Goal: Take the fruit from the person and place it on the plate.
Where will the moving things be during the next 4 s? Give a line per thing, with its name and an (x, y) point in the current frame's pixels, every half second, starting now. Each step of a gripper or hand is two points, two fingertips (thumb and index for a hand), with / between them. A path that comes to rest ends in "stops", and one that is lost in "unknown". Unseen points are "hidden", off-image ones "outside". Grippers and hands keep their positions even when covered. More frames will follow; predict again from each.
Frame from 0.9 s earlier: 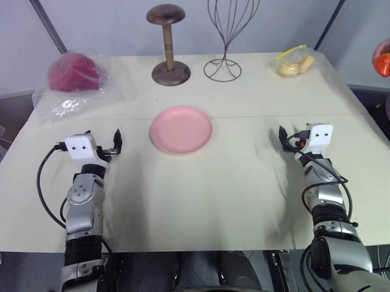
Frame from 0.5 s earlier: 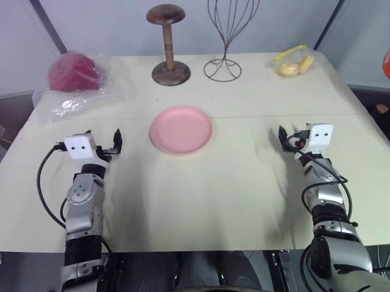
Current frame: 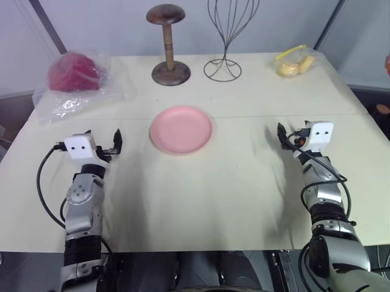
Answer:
red-orange toy strawberry: (389, 64) (376, 53) (312, 60) (261, 66) (268, 67) (266, 71) (258, 76) (200, 105) (174, 131)
left gripper: (91, 130)/(118, 128) (99, 134)/(126, 135) (125, 120)/(147, 132) (146, 105)/(165, 128) (150, 111)/(168, 132) (145, 113)/(164, 133) (134, 114)/(156, 131) (118, 135)/(141, 148) (114, 138)/(138, 150)
right gripper: (279, 122)/(305, 120) (271, 119)/(296, 116) (271, 119)/(296, 116) (271, 120)/(296, 116) (255, 100)/(280, 91) (247, 86)/(271, 78) (243, 82)/(265, 77) (189, 110)/(207, 104) (170, 124)/(187, 112)
person's hand: outside (385, 44)/(366, 48) (323, 50)/(305, 53) (274, 55)/(257, 57) (281, 56)/(266, 58) (296, 53)/(281, 55) (316, 46)/(301, 44) (363, 90)/(352, 91) (373, 104)/(363, 105)

